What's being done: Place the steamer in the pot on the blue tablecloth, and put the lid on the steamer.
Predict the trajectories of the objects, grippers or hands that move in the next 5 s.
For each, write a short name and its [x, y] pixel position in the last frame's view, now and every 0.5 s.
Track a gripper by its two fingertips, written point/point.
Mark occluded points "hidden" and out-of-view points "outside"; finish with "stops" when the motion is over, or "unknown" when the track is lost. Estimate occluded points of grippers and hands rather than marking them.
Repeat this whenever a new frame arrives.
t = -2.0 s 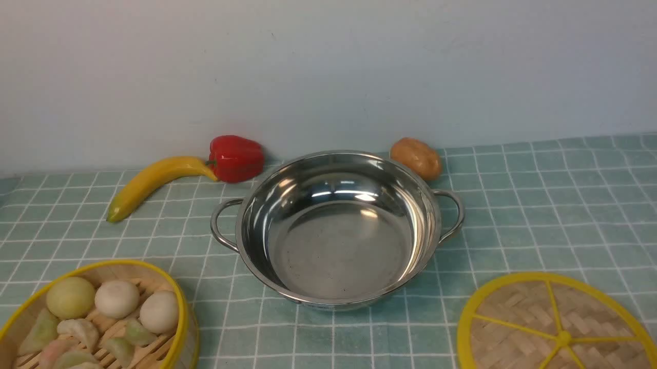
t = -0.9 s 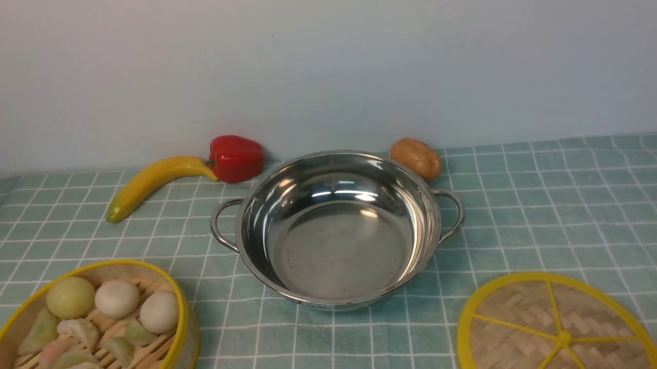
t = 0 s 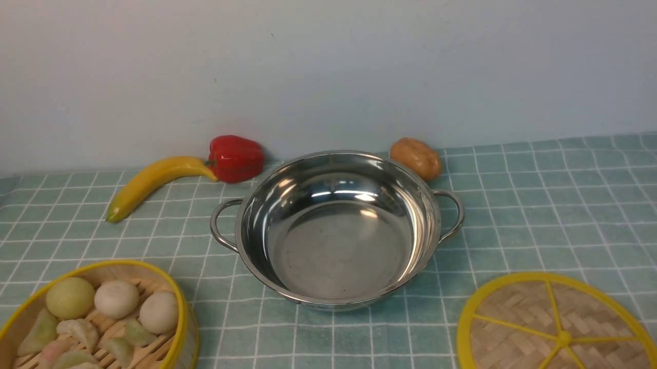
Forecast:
yellow-rimmed bamboo steamer with dumplings: [94, 331] [94, 331] [94, 331] [94, 331] [92, 331] [79, 333] [133, 174] [284, 184] [322, 203] [342, 217] [338, 224]
robot's left gripper: outside outside outside outside outside outside [187, 213]/[190, 215] [311, 234]/[313, 238] [362, 259]/[364, 264] [364, 273]/[365, 278] [357, 280]/[360, 290]

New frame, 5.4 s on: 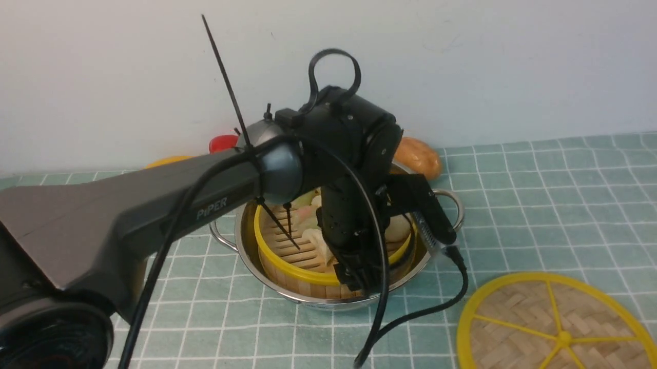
robot's left gripper: [348, 250]/[361, 286] [314, 54]/[319, 63] outside outside [4, 262]/[12, 263] outside outside outside outside stops

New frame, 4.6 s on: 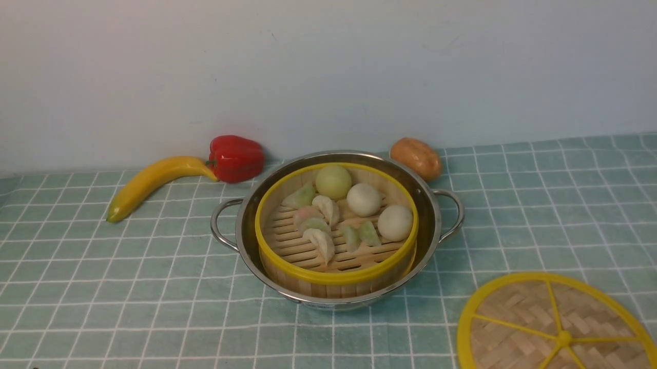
woven bamboo lid with yellow spokes: [560, 341] [560, 341] [560, 341] [560, 341] [560, 341] [563, 328] [568, 307] [573, 285] [451, 225] [351, 179] [340, 193]
robot's right gripper: outside outside outside [591, 328]/[610, 318] [565, 342]/[582, 333] [557, 341]/[574, 331] [562, 349]/[573, 343] [581, 268]/[594, 263] [456, 143]/[466, 136] [362, 165]/[370, 158] [345, 177]/[353, 169]

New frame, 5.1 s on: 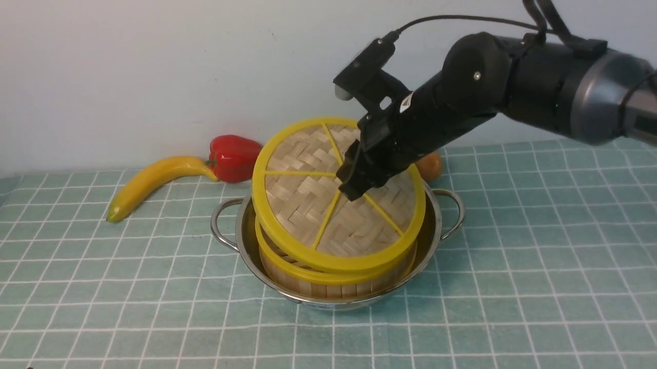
woven bamboo lid with yellow spokes: [339, 195] [340, 199] [338, 188] [334, 197] [337, 215] stops
robot's right gripper: [344, 178]/[352, 170] [337, 179]/[343, 171] [336, 169]/[343, 161] [336, 193]/[342, 185] [334, 188]/[340, 180] [332, 194]/[338, 186] [328, 191]/[342, 172] [363, 11]/[364, 11] outside outside outside

